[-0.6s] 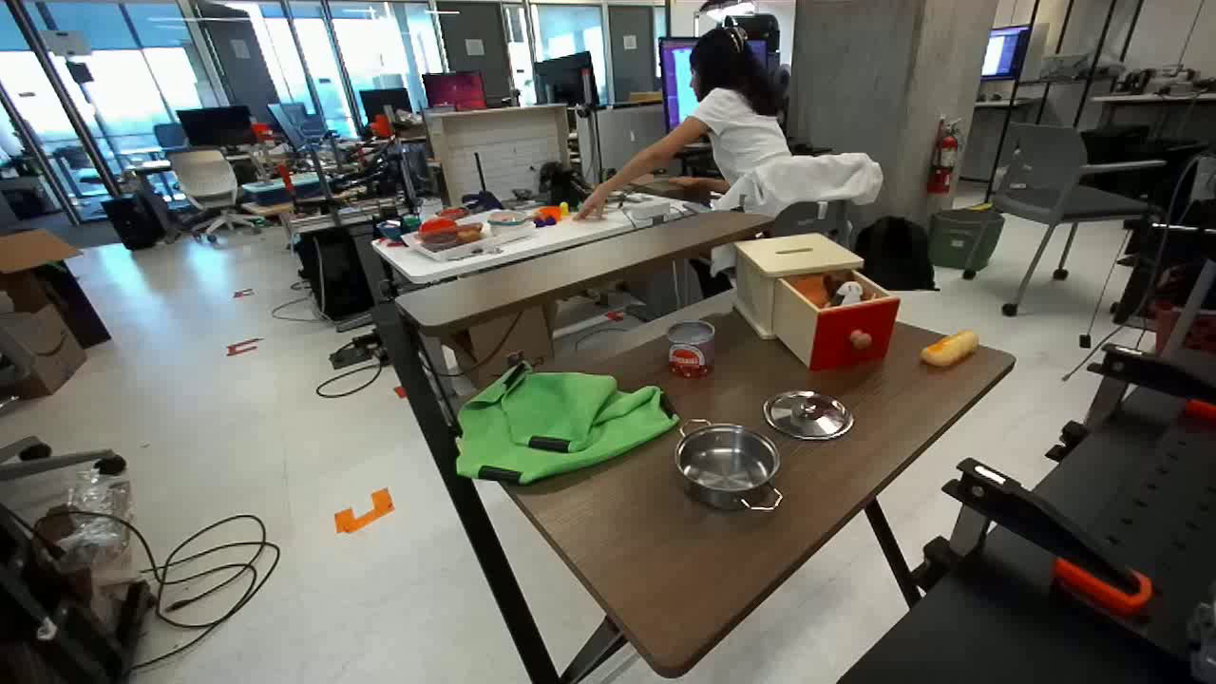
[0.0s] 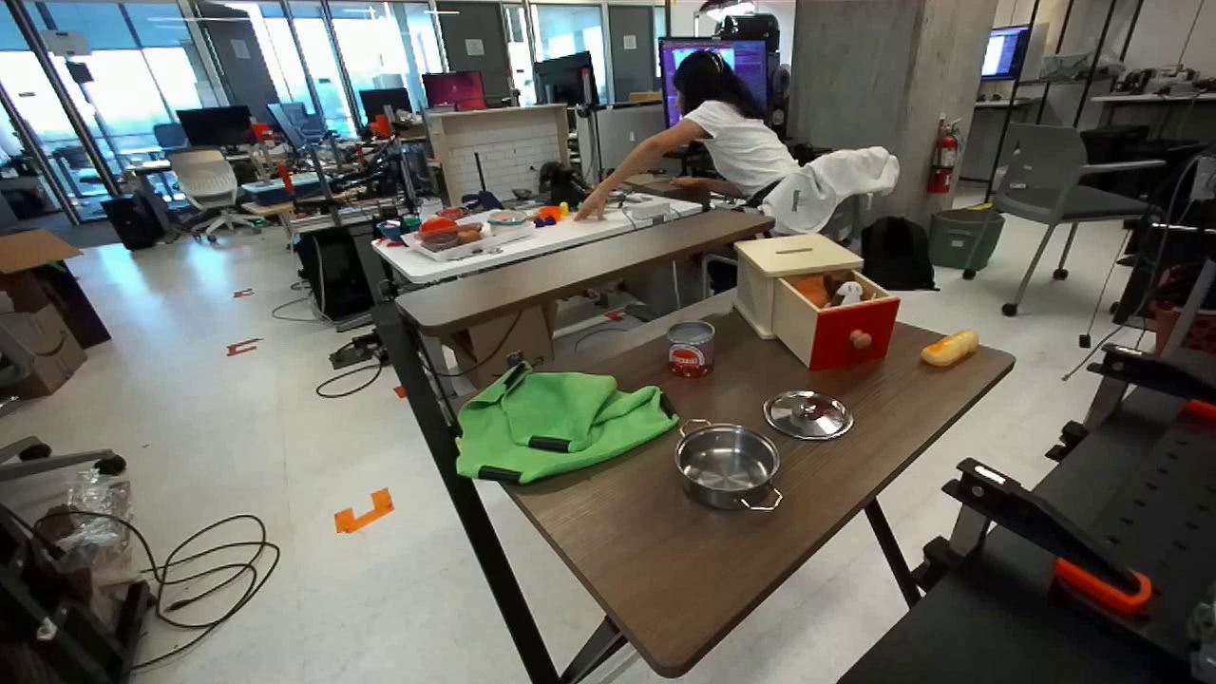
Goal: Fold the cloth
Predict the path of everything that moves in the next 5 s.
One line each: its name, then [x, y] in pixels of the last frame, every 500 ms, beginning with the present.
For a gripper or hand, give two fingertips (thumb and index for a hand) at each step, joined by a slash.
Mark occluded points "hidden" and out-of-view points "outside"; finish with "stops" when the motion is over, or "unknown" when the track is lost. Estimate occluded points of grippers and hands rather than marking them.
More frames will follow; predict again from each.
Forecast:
hand on the left: [581, 211]/[572, 218] [640, 181]/[637, 190] [698, 151]/[703, 161] [735, 136]/[744, 149] [730, 152]/[735, 167] [623, 205]/[632, 220] [402, 226]/[413, 240] [143, 227]/[140, 246] [156, 215]/[157, 232] [213, 183]/[215, 196] [292, 158]/[293, 169]
hand on the right: [646, 184]/[633, 182] outside outside outside outside outside outside [382, 146]/[378, 159] [362, 163]/[360, 176] [362, 162]/[360, 177] [418, 153]/[416, 168]
gripper: outside outside [1032, 62]/[966, 55] [930, 225]/[857, 236] [835, 303]/[763, 316] [755, 330]/[687, 339] [730, 356]/[665, 364] [731, 358]/[666, 367] [742, 370]/[677, 379] [740, 385]/[675, 396] [722, 394]/[658, 403]

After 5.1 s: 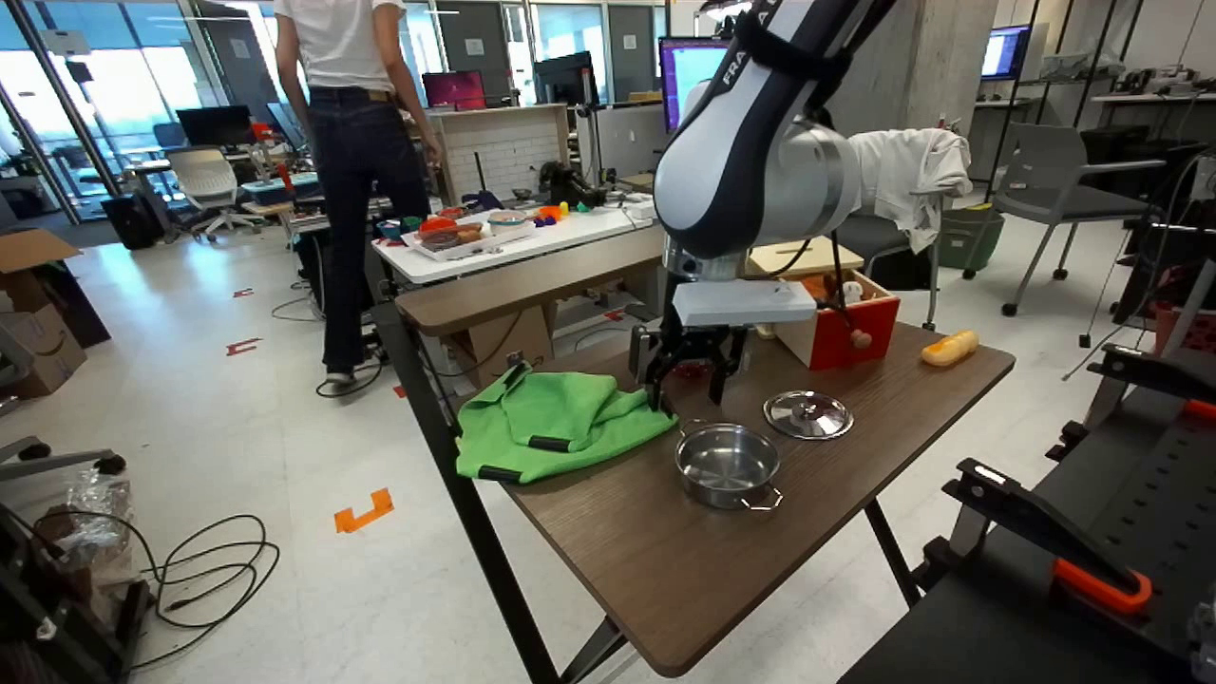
green cloth: [560, 424] [564, 422] [567, 418] [571, 409] [572, 401] [558, 401] [549, 412] [549, 412] [549, 411] [555, 409] [565, 407]
hand on the left: [315, 150]/[317, 161] [322, 107]/[329, 115] [327, 76]/[338, 82] outside outside outside outside outside outside outside outside
hand on the right: [437, 150]/[435, 165] [405, 102]/[397, 115] [382, 67]/[368, 78] stops
gripper: [714, 399]/[656, 406] [692, 403]/[669, 405] [683, 402]/[681, 402] [690, 379]/[687, 380] [661, 323]/[658, 323] [614, 308]/[612, 308] [555, 353]/[552, 352] [517, 398]/[514, 398] [525, 418]/[507, 418] [549, 407]/[491, 407] [572, 388]/[501, 391]

